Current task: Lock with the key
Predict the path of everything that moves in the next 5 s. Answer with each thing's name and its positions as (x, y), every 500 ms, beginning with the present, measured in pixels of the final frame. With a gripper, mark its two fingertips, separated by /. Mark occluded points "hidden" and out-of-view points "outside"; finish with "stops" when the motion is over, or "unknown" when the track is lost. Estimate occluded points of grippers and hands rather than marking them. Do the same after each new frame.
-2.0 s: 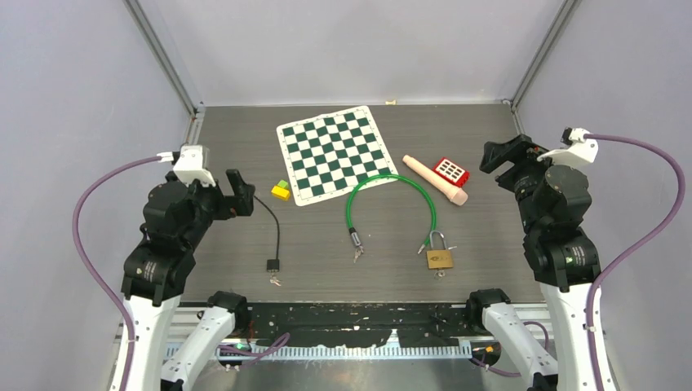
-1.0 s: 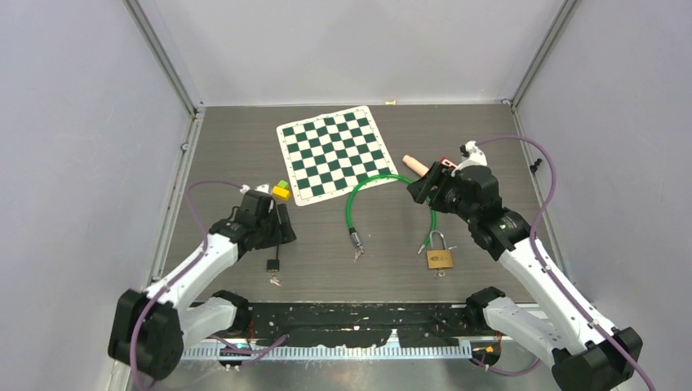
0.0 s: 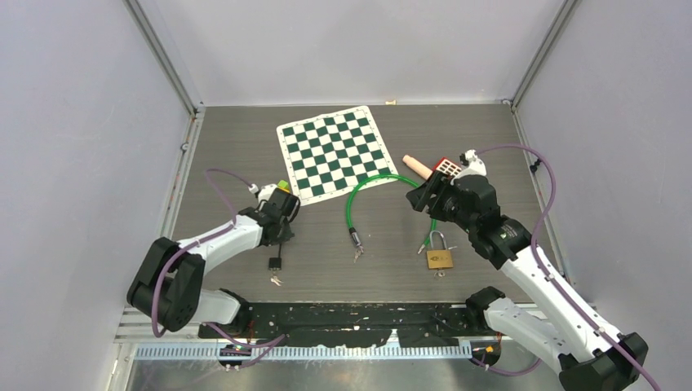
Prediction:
black cable lock: (278, 238) (285, 237) (290, 237) (291, 237) (291, 236) (291, 234) (303, 202) (318, 161) (323, 131) (311, 132) (308, 126)
small silver keys: (276, 280) (281, 276) (288, 273) (289, 272) (292, 271) (303, 270) (320, 249) (338, 221) (345, 200) (337, 210) (334, 214)
robot's left gripper: (280, 238)/(282, 237) (279, 241)/(280, 241) (279, 230)/(280, 230) (244, 227)/(263, 219) (217, 234)/(235, 223) (213, 237)/(237, 223) (227, 229)/(254, 220) (279, 212)/(305, 217) (324, 192)/(341, 203) (337, 184)/(344, 203) (343, 187)/(343, 201)
robot's right gripper: (408, 195)/(427, 201) (398, 196)/(421, 201) (336, 211)/(356, 210) (288, 233)/(305, 227) (296, 244)/(308, 241) (303, 243)/(304, 243) (320, 216)/(320, 216) (338, 183)/(339, 183) (339, 161)/(340, 161) (331, 165)/(331, 164) (328, 162)/(327, 161)

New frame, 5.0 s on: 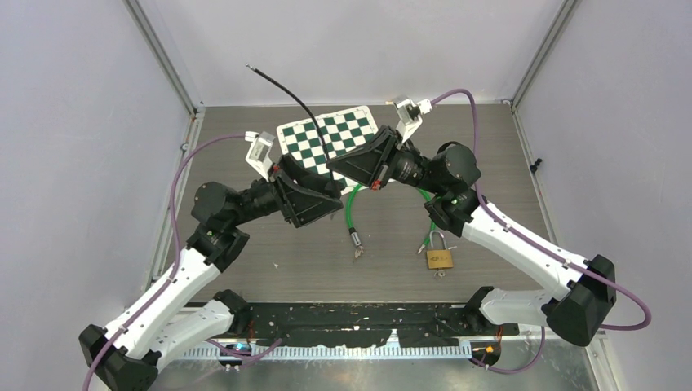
black cable lock: (308, 126) (309, 121) (309, 122) (306, 124) (311, 134) (321, 143) (335, 141) (364, 137) (362, 141) (353, 139) (349, 138)
small silver keys: (334, 214) (335, 208) (336, 207) (334, 206) hidden (319, 217) (325, 213) (341, 205) (335, 219) (329, 223) (327, 225)
robot's left gripper: (343, 187)/(343, 201) (345, 192)/(344, 198) (342, 188)/(342, 200) (344, 189)/(344, 193) (336, 190)/(341, 195) (323, 195)/(330, 200) (313, 188)/(335, 205) (322, 182)/(340, 202) (341, 194)/(344, 210) (339, 204)/(339, 208) (338, 204)/(339, 207)
robot's right gripper: (328, 162)/(327, 161) (327, 160)/(327, 160) (326, 161)/(326, 161) (322, 162)/(322, 162) (323, 157)/(337, 149) (308, 161)/(329, 152) (313, 163)/(314, 162) (334, 153)/(335, 152) (321, 168)/(321, 167) (313, 170)/(313, 169) (310, 173)/(310, 172)

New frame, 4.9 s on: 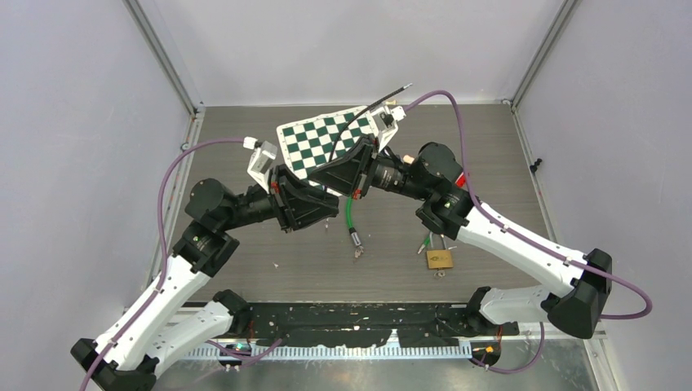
black cable lock: (349, 138) (342, 139) (321, 152) (327, 182) (328, 199) (326, 202) (322, 197) (332, 185) (329, 190) (326, 193) (322, 190)
small silver keys: (327, 225) (327, 226) hidden (298, 241) hidden hidden hidden (323, 227) stops
robot's left gripper: (338, 202)/(339, 208) (332, 196)/(334, 199) (316, 190)/(320, 192) (313, 216)/(316, 219) (308, 229)/(310, 233) (307, 232)/(308, 236) (311, 226)/(313, 230) (334, 210)/(336, 214) (336, 210)/(337, 215) (336, 207)/(338, 213) (333, 202)/(335, 207)
robot's right gripper: (310, 172)/(310, 171) (310, 179)/(318, 164) (347, 176)/(366, 168) (372, 181)/(388, 164) (365, 190)/(371, 175) (367, 196)/(373, 183) (362, 191)/(363, 189) (349, 175)/(350, 174) (340, 177)/(341, 175) (330, 183)/(330, 182) (330, 181)/(331, 179)

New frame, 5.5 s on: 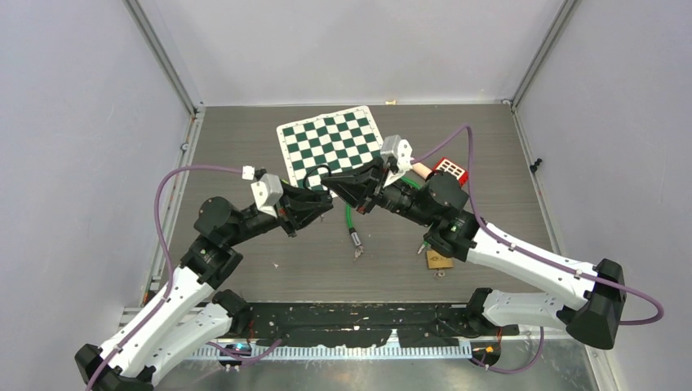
black cable lock: (318, 187) (316, 185) (317, 189) (315, 187) (312, 168) (308, 149) (303, 144) (299, 140) (299, 139) (295, 141) (293, 144)
small silver keys: (321, 218) (320, 215) (320, 218) (319, 217) (316, 206) (311, 193) (312, 184) (311, 186) (309, 186) (306, 189) (302, 191)
robot's left gripper: (330, 197)/(332, 202) (327, 195)/(329, 199) (326, 200)/(329, 204) (325, 198)/(328, 202) (320, 184)/(323, 187) (318, 167)/(321, 169) (318, 166)/(320, 166) (315, 164)/(315, 164) (316, 164)/(316, 165) (315, 165)/(315, 165) (307, 166)/(309, 166)
robot's right gripper: (322, 180)/(323, 178) (321, 178)/(321, 177) (322, 186)/(322, 185) (319, 185)/(320, 184) (322, 194)/(327, 187) (330, 205)/(341, 184) (319, 214)/(330, 199) (314, 196)/(317, 188) (308, 188)/(306, 183) (301, 186)/(301, 185) (293, 187)/(304, 182)

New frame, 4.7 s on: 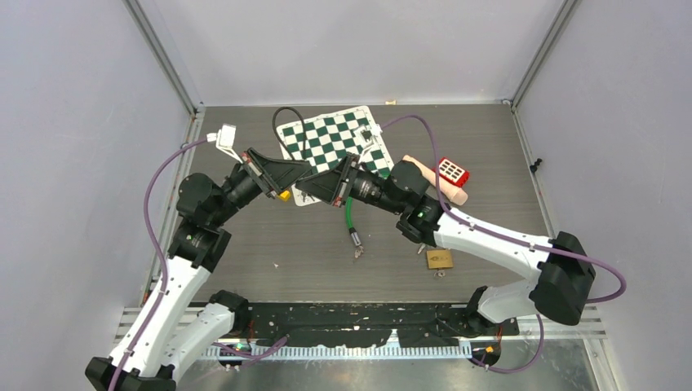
robot's right gripper: (297, 185)/(298, 184) (300, 203)/(320, 191) (304, 212)/(313, 197) (300, 204)/(300, 195) (301, 197)/(300, 194) (300, 190)/(301, 189) (300, 195)/(317, 183) (298, 199)/(303, 192) (296, 194)/(296, 189) (294, 194)/(293, 193) (290, 190)/(293, 188)

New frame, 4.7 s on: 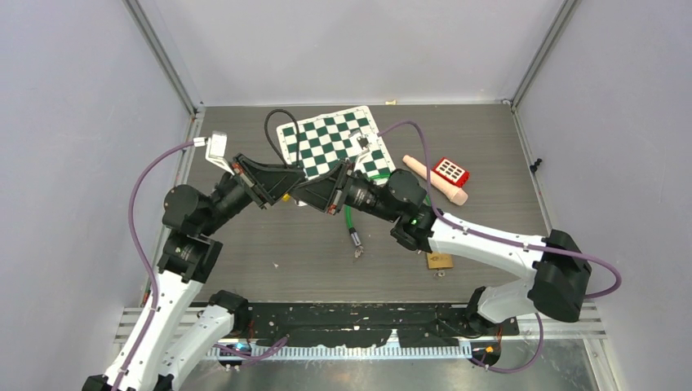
black cable lock: (285, 145) (281, 150) (280, 152) (282, 153) (282, 153) (281, 152) (287, 155) (272, 151) (251, 211) hidden hidden
small silver keys: (295, 197) (293, 196) (293, 196) (295, 197) (297, 201) (296, 205) (304, 223) (305, 229) (291, 218) hidden hidden
robot's left gripper: (303, 170)/(304, 171) (296, 174)/(298, 174) (296, 173)/(298, 173) (300, 177)/(302, 178) (301, 178)/(302, 179) (301, 176)/(302, 177) (302, 178)/(304, 179) (289, 172)/(292, 173) (262, 226)/(266, 224) (249, 248)/(252, 246) (236, 256)/(250, 247)
robot's right gripper: (289, 191)/(290, 189) (290, 191)/(294, 190) (298, 217)/(313, 207) (293, 208)/(297, 201) (290, 201)/(292, 196) (289, 199)/(289, 198) (296, 217)/(296, 216) (299, 228)/(300, 227) (290, 220)/(292, 219) (268, 236)/(270, 235) (264, 244)/(266, 243)

